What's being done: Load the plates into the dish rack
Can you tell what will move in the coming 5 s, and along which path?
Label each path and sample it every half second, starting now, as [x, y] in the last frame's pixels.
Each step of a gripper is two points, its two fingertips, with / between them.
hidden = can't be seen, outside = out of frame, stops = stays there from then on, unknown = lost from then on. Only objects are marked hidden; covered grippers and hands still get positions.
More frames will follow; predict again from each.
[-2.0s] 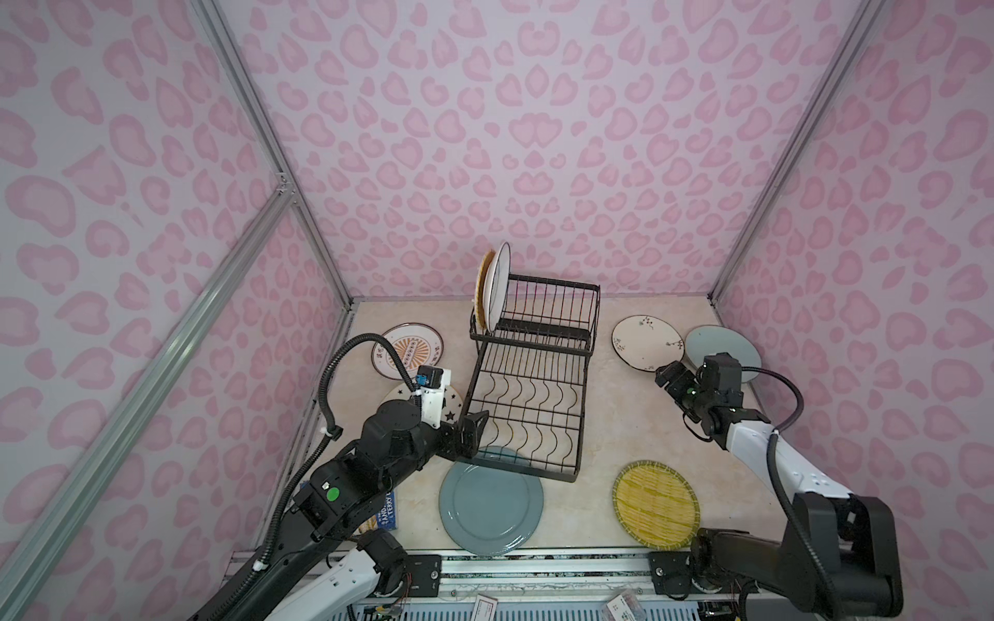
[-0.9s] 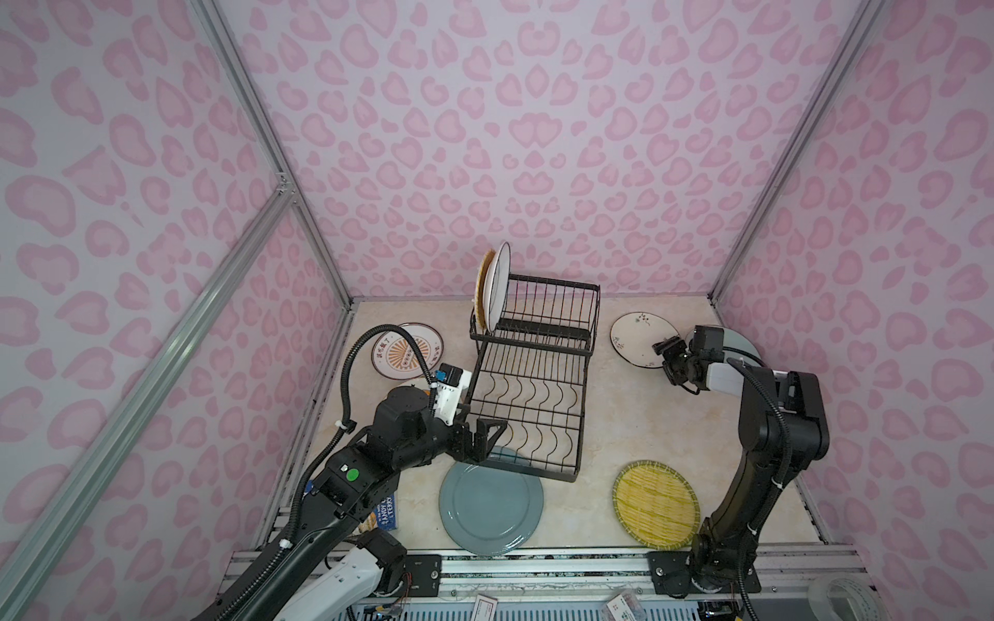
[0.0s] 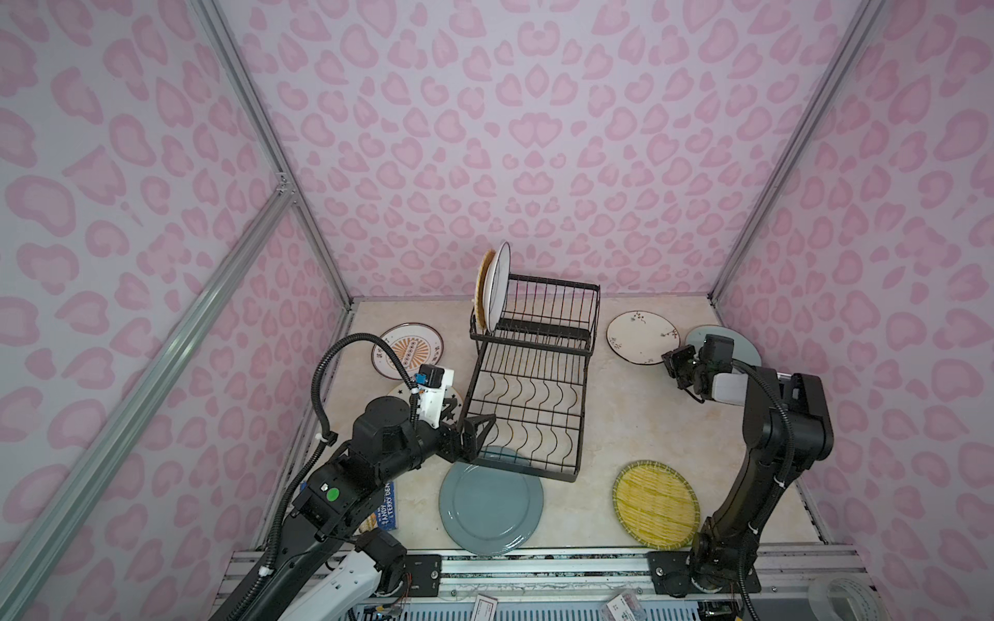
cream plate with floral rim: [643, 337] [645, 346] [657, 366] [648, 381] [621, 402] [601, 415] [601, 415] [601, 413] [604, 408] [606, 407] [603, 421]
robot's left gripper: [458, 402]/[495, 417] [453, 400]/[491, 414] [452, 401]/[492, 414] [469, 426]/[504, 431] [508, 433]/[541, 437] [548, 426]/[570, 426] [551, 419]/[572, 416] [551, 418]/[569, 414] [569, 411]/[572, 410] [570, 408]/[572, 407] [566, 420]/[568, 419]
robot's right gripper: [664, 357]/[664, 359] [668, 363]/[668, 365] [684, 387]/[684, 388] [684, 400]/[685, 401] [658, 415]/[658, 416] [639, 426]/[640, 427] [639, 427]/[640, 428] [638, 425]/[639, 426] [639, 423]/[639, 424] [642, 408]/[648, 419] [669, 394]/[682, 411]

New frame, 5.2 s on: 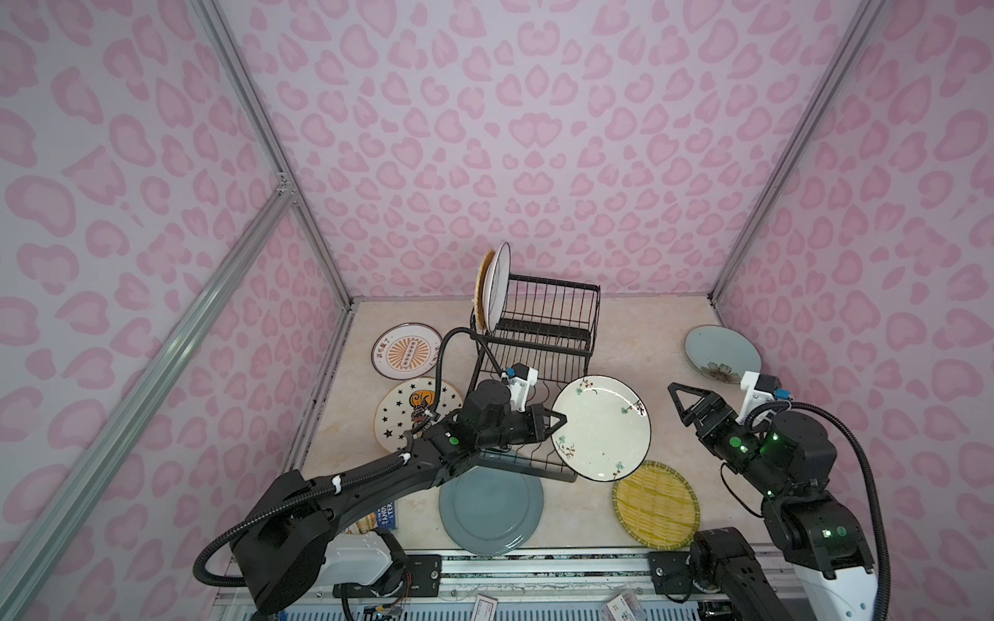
cream plate with floral rim: [601, 428] [597, 426] [561, 378] [528, 311] [518, 275] [517, 274] [517, 282] [519, 277] [519, 271] [517, 274] [517, 281]
robot's left gripper: [565, 420]/[567, 420] [560, 420]/[562, 420] [518, 381]/[520, 382] [494, 307]/[498, 307] [495, 278]/[500, 278] [493, 271]/[497, 271] [503, 276]/[507, 277] [512, 255]/[516, 256] [508, 259]/[512, 260] [507, 265]/[511, 266] [507, 275]/[510, 275]
robot's right gripper: [671, 385]/[689, 406] [666, 329]/[690, 349] [661, 335]/[678, 351] [643, 368]/[662, 374] [638, 390]/[655, 396] [628, 391]/[646, 399] [625, 396]/[645, 403] [624, 398]/[644, 405] [625, 403]/[646, 409] stops

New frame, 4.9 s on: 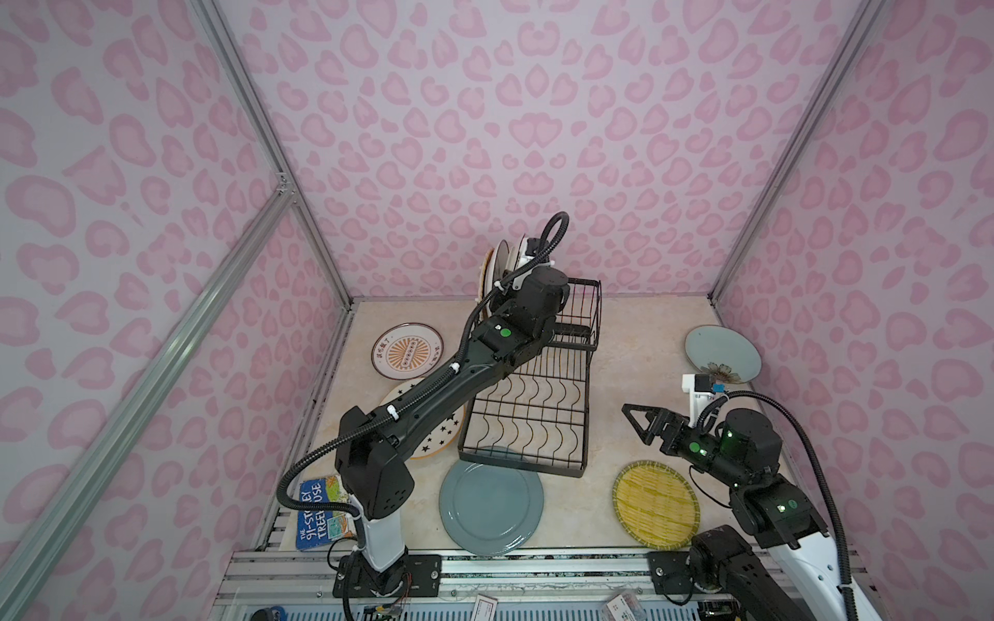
robot's left gripper: [507, 271]/[510, 272] [504, 277]/[510, 278] [496, 269]/[510, 271] [490, 259]/[506, 260] [476, 283]/[516, 288] [521, 363]/[556, 381] [535, 383]/[562, 407] [541, 387]/[564, 414] stops
robot's right gripper: [624, 407]/[645, 414] [625, 408]/[646, 414] [627, 407]/[648, 414] [629, 403]/[651, 409] [628, 392]/[653, 401] [630, 374]/[657, 385] [684, 361]/[704, 390] [727, 374]/[739, 407] [729, 381]/[735, 410] [727, 378]/[728, 400] [727, 374]/[725, 392]

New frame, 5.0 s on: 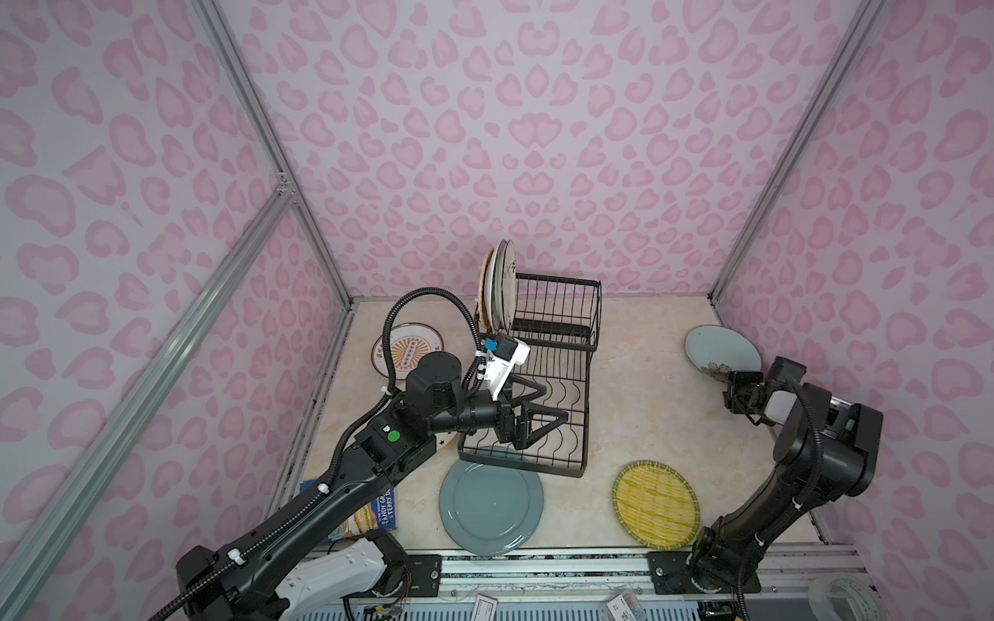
pale green flower plate: [722, 354] [722, 354] [722, 354] [717, 352] [704, 353] [680, 363] [640, 384] [604, 399] [590, 405] stops
robot's left gripper: [547, 391]/[567, 418] [547, 392]/[567, 417] [546, 391]/[566, 417] [546, 390]/[566, 417] [544, 387]/[565, 413] [537, 383]/[562, 407] [503, 391]/[533, 408] [520, 422]/[550, 429] [537, 423]/[560, 425] [545, 416]/[561, 415] [549, 411]/[555, 410]
robot's right gripper: [727, 374]/[725, 392] [726, 372]/[723, 385] [722, 377]/[721, 381] [718, 379]/[718, 381] [711, 374]/[711, 376] [694, 391]/[694, 393] [665, 407]/[666, 409] [629, 420]/[630, 421] [620, 425]/[621, 426] stops

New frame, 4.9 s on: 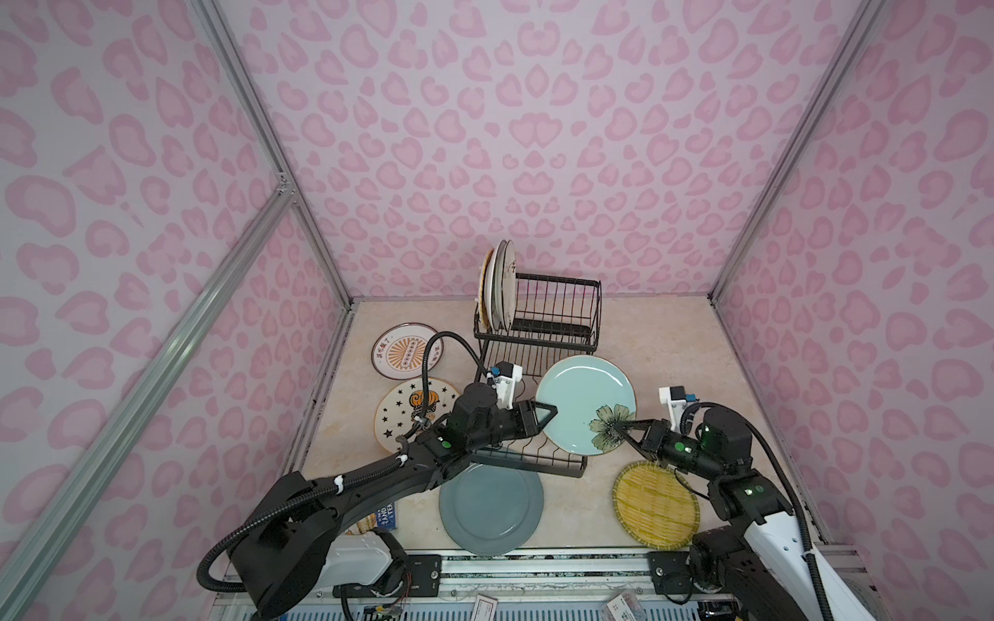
pale green flower plate: [586, 405] [578, 404] [551, 414] [513, 412] [514, 342] [530, 277] [542, 263] [536, 273] [532, 280] stops
robot's left gripper: [548, 412]/[557, 411] [548, 411]/[550, 410] [521, 422]/[524, 421] [475, 422]/[478, 422] [473, 356]/[477, 356] [499, 286]/[505, 285] [523, 263]/[528, 264] [518, 265]/[523, 267] [516, 271]/[521, 272] [517, 270]/[522, 271] [522, 260]/[526, 261]
robot's right gripper: [616, 425]/[616, 426] [609, 424]/[610, 424] [604, 411]/[608, 417] [603, 399]/[611, 403] [600, 405]/[606, 397] [609, 419]/[619, 406] [624, 424]/[637, 419] [631, 428]/[646, 427] stops

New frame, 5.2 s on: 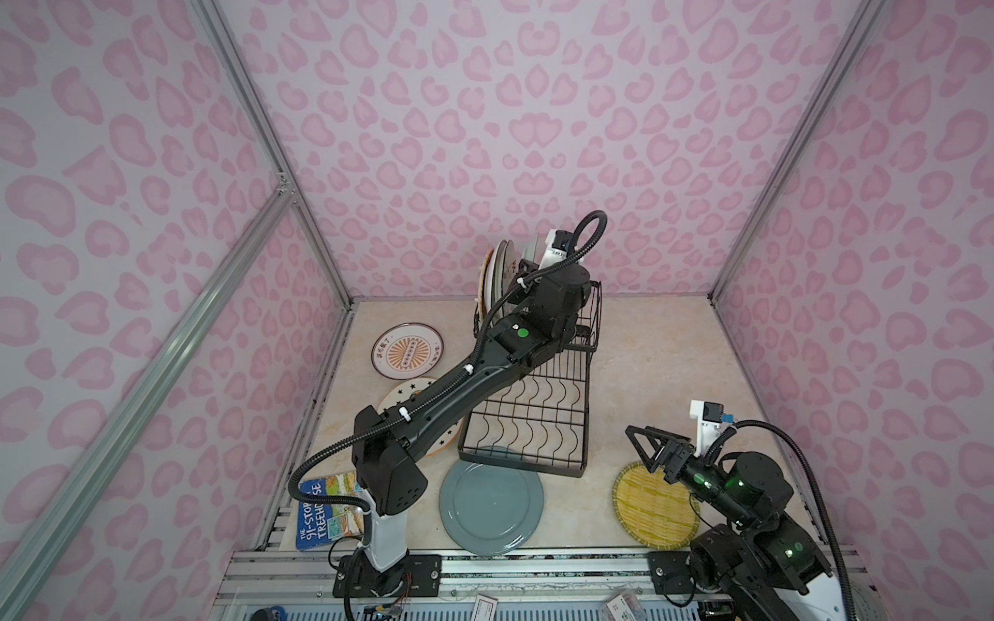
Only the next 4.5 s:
robot's left gripper: [523, 261]/[527, 262] [525, 266]/[529, 268] [525, 273]/[530, 274] [522, 268]/[533, 272] [514, 261]/[526, 264] [512, 250]/[527, 254] [461, 286]/[517, 295] [493, 398]/[533, 414] [513, 418]/[549, 433] [515, 413]/[550, 426]
robot's right gripper: [628, 428]/[643, 429] [627, 429]/[643, 429] [629, 429]/[646, 429] [631, 430]/[647, 430] [627, 430]/[646, 434] [622, 427]/[647, 436] [611, 418]/[643, 428] [663, 434]/[695, 461] [675, 468]/[708, 504] [664, 472]/[697, 510]

